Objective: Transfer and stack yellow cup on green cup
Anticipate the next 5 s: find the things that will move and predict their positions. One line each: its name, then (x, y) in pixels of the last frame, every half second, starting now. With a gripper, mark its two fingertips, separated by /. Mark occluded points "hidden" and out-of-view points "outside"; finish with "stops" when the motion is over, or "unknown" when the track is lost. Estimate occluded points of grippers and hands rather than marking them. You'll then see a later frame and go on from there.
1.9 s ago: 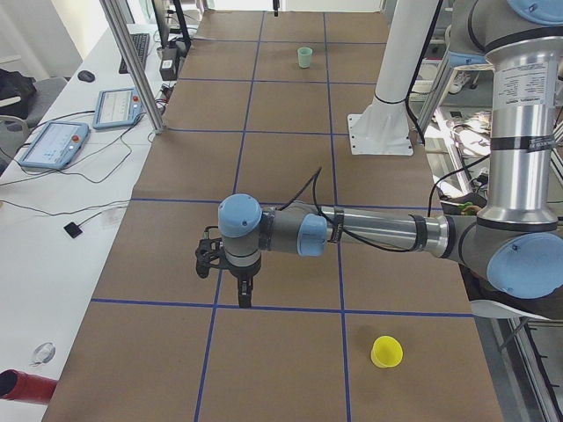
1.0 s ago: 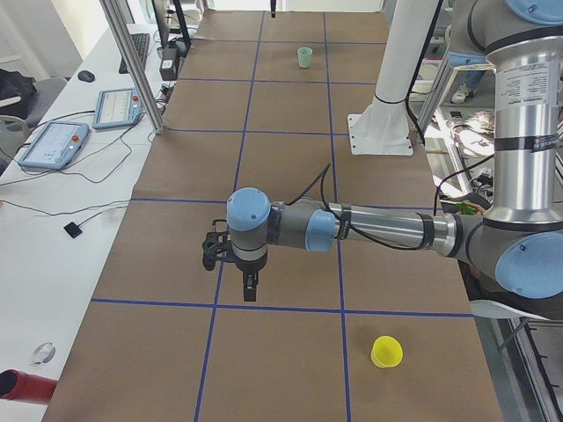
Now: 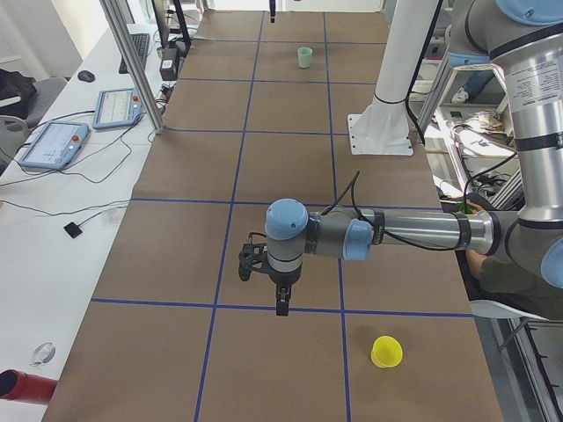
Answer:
robot's left gripper: (283, 311)/(286, 281) (290, 301)/(279, 275) (295, 293)/(274, 276) (317, 303)/(290, 299) (359, 326)/(329, 333) (377, 325)/(350, 335) (388, 334)/(361, 345) (392, 342)/(365, 352) (395, 348)/(368, 358) (397, 351)/(370, 361) (398, 356)/(372, 366)
robot's right gripper: (272, 26)/(272, 19) (273, 27)/(272, 20) (271, 33)/(270, 26) (270, 39)/(268, 32) (270, 45)/(267, 38) stops

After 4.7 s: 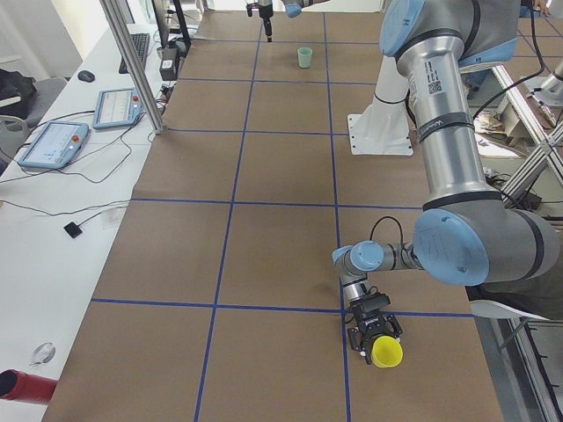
yellow cup: (386, 352) (386, 352) (371, 360) (355, 369) (332, 364) (282, 306) (233, 248) (199, 193) (224, 150) (243, 125) (258, 111)
robot's left gripper: (398, 353)/(371, 364) (398, 358)/(374, 367) (402, 368)/(381, 376) (405, 385)/(381, 391) (345, 389)/(321, 386) (264, 349)/(246, 337) (205, 266)/(194, 253) (197, 193)/(196, 179) (225, 151)/(230, 140) (244, 123)/(255, 116) (260, 112)/(272, 106)
robot's right gripper: (270, 45)/(267, 38) (270, 45)/(267, 39) (270, 45)/(268, 39) (270, 45)/(268, 39) (269, 45)/(267, 39) (268, 45)/(266, 39) (267, 45)/(264, 39) (258, 45)/(256, 39) (244, 48)/(244, 42) (245, 61)/(245, 56) (253, 75)/(251, 72)

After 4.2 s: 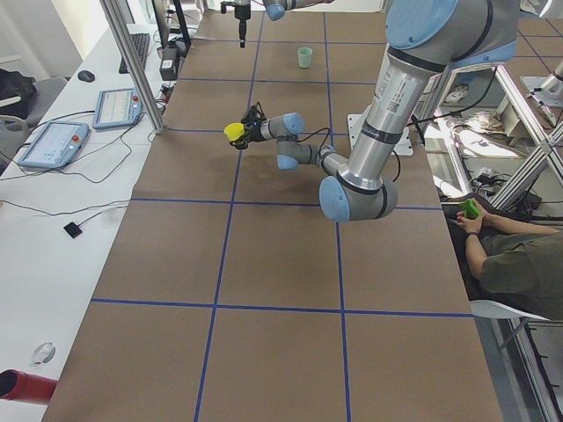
yellow cup: (235, 133) (249, 119) (263, 106) (274, 96) (276, 98) (277, 98) (278, 98) stops
robot's left gripper: (234, 138)/(242, 128) (251, 119)/(262, 113) (265, 109)/(277, 103) (271, 105)/(283, 99) (273, 107)/(285, 101) (274, 106)/(286, 100) (275, 106)/(287, 100) (276, 106)/(287, 100) (276, 105)/(288, 99) (276, 105)/(288, 99) (275, 104)/(291, 94)
robot's right gripper: (243, 53)/(243, 48) (248, 67)/(248, 63) (256, 80)/(254, 77) (263, 87)/(260, 85) (269, 91)/(266, 89) (275, 94)/(272, 93) (277, 95)/(275, 94) (279, 95)/(277, 95) stops

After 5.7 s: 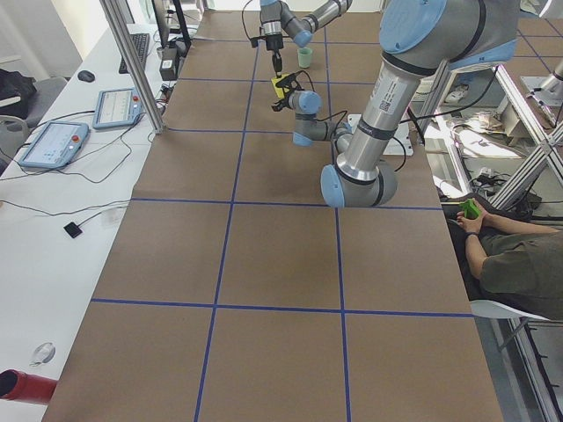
yellow cup: (280, 87) (279, 66) (279, 46) (282, 32) (291, 35) (300, 37) (304, 40) (304, 41) (304, 43) (304, 48) (304, 54)
robot's left gripper: (276, 104)/(292, 94) (270, 108)/(285, 98) (253, 116)/(266, 105) (230, 135)/(241, 121) (215, 149)/(225, 136) (214, 152)/(223, 139) stops
robot's right gripper: (279, 84)/(279, 84) (271, 54)/(271, 53) (274, 32)/(274, 32) (287, 25)/(287, 25) (298, 32)/(298, 31) (303, 34)/(303, 34) (304, 36)/(304, 36) (305, 38)/(305, 38) (304, 39)/(304, 39) (304, 41)/(304, 40) (299, 39)/(300, 35)

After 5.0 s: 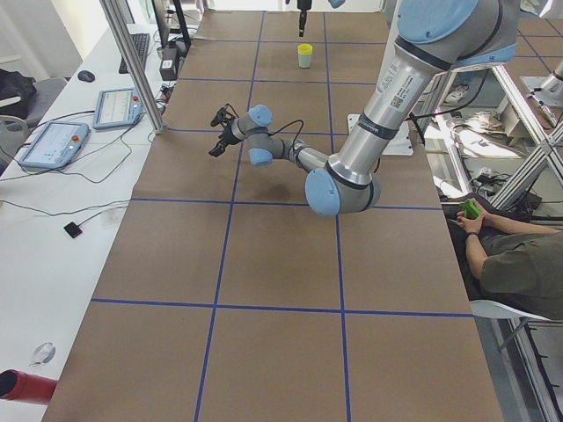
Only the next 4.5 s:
robot's left gripper: (210, 155)/(219, 140) (202, 167)/(209, 151) (203, 203)/(213, 184) (208, 249)/(221, 225) (227, 269)/(236, 242) (228, 270)/(236, 241) (231, 268)/(238, 240) (237, 275)/(243, 246) (238, 290)/(247, 260) (240, 296)/(249, 267)
robot's right gripper: (298, 39)/(299, 34) (277, 38)/(278, 33) (259, 29)/(261, 22) (255, 25)/(256, 17) (255, 24)/(258, 17) (262, 24)/(263, 16) (267, 22)/(268, 15) stops

